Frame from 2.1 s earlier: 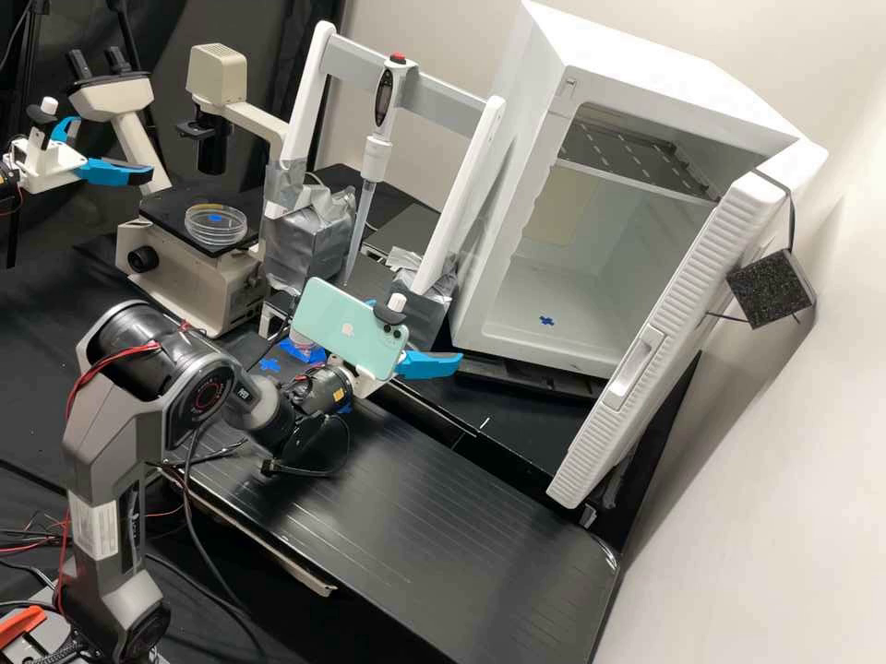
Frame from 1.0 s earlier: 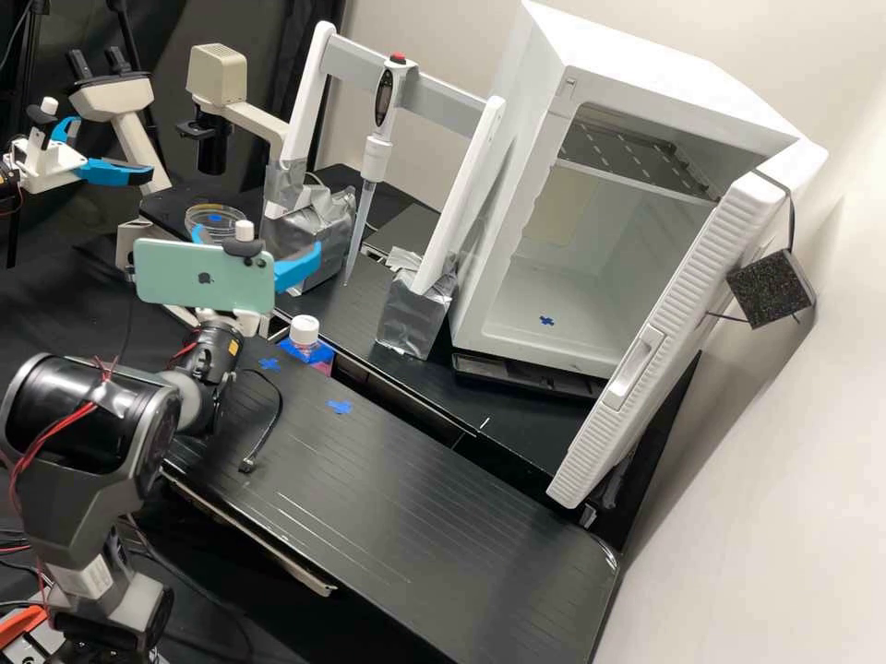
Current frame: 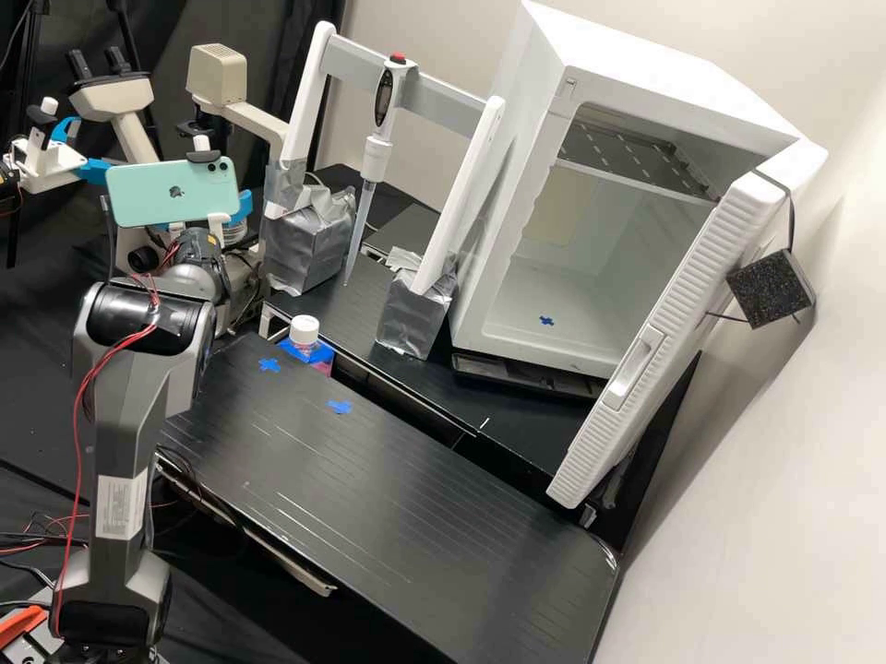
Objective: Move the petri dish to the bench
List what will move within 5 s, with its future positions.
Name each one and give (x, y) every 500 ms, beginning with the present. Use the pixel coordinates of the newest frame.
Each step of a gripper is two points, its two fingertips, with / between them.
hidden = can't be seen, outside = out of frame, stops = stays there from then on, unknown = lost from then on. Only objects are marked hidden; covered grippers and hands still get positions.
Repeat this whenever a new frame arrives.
robot's right gripper: (247, 193)/(147, 194) (260, 202)/(165, 203) (264, 206)/(171, 208) (269, 209)/(177, 208) (272, 209)/(180, 205) (270, 215)/(177, 210) (264, 218)/(170, 213) (266, 220)/(171, 213) (249, 219)/(189, 214) (253, 224)/(193, 216) (259, 221)/(199, 215)

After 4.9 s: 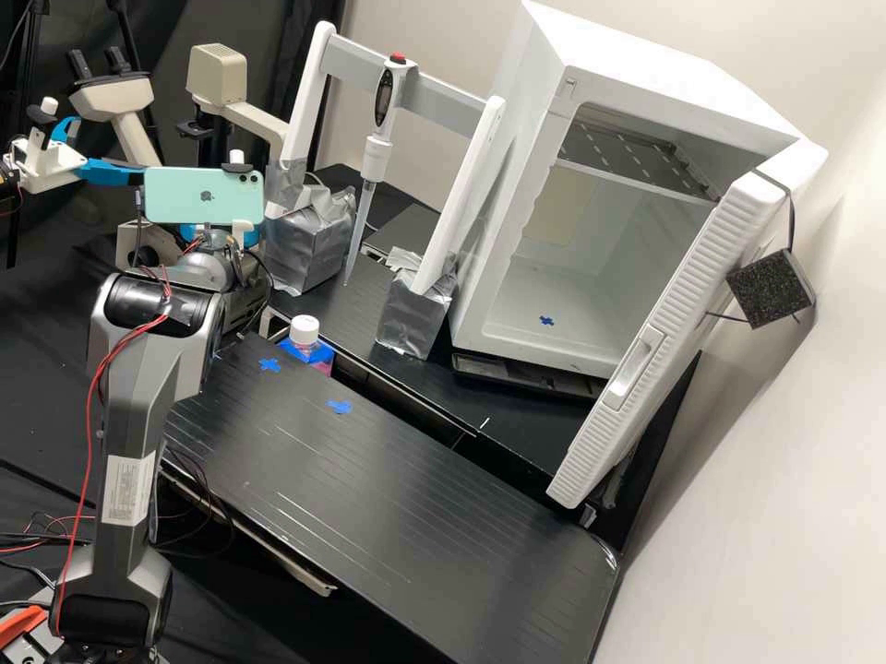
robot's right gripper: (260, 222)/(199, 215) (257, 221)/(197, 216) (244, 213)/(182, 207) (245, 212)/(183, 206) (261, 213)/(165, 209) (260, 213)/(164, 208) (252, 202)/(155, 193) (258, 213)/(163, 198) (255, 222)/(175, 211) (248, 218)/(188, 210) (246, 217)/(185, 211)

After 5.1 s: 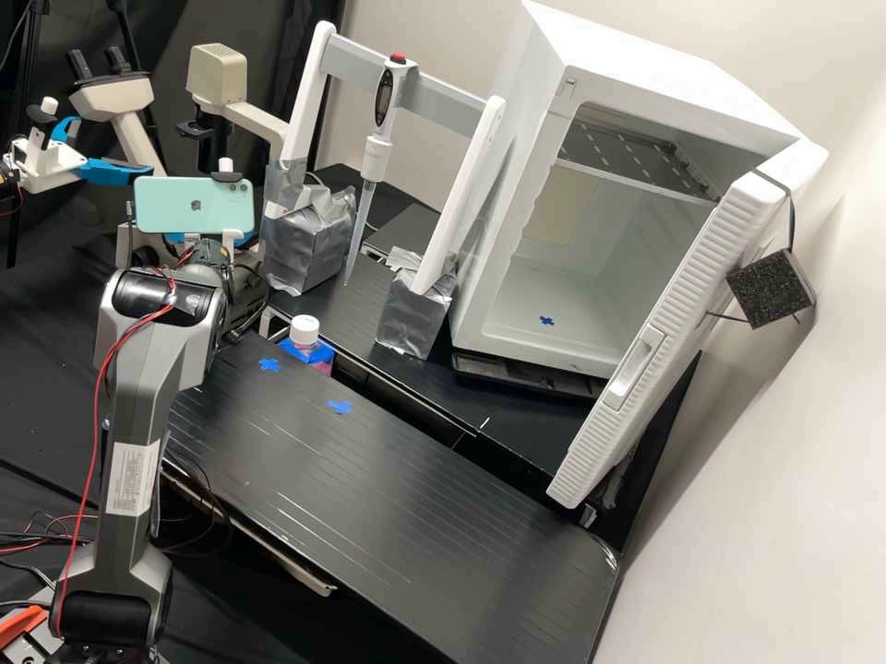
clear petri dish: (216, 225) (216, 225) (216, 225) (216, 223) hidden (197, 261) (259, 293) (288, 324) (307, 348) (322, 376) (342, 389)
robot's right gripper: (245, 216)/(184, 211) (239, 215)/(178, 210) (239, 215)/(178, 210) (238, 216)/(176, 207) (231, 217)/(165, 211) (221, 254)/(151, 250) (293, 295)/(227, 284) (327, 333)/(264, 315) (337, 360)/(274, 340) (364, 387)/(303, 363) (369, 397)/(309, 371)

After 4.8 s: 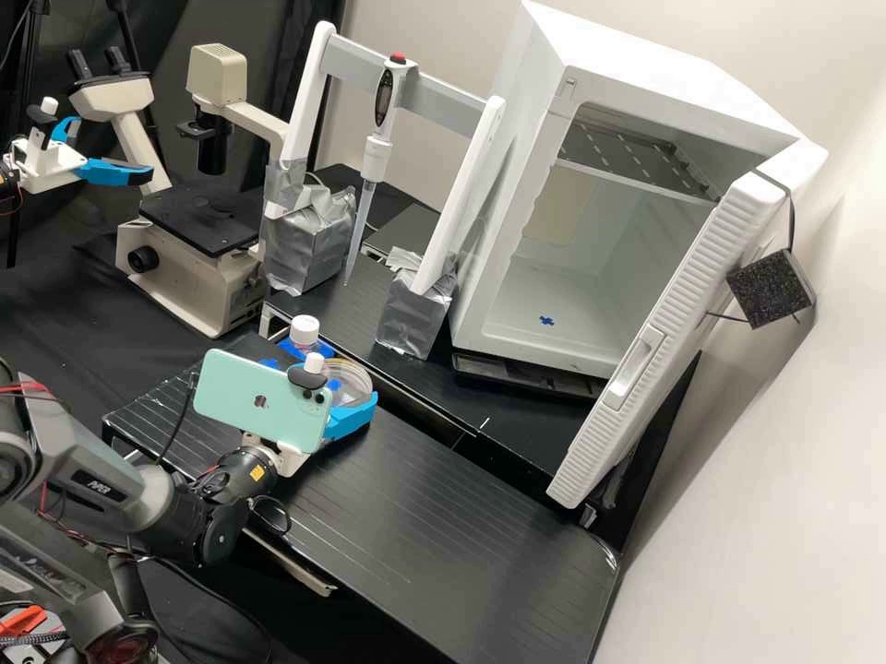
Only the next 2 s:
robot's right gripper: (370, 397)/(311, 372) (379, 407)/(320, 381) (391, 421)/(298, 379) (386, 416)/(291, 376) (387, 358)/(290, 312)

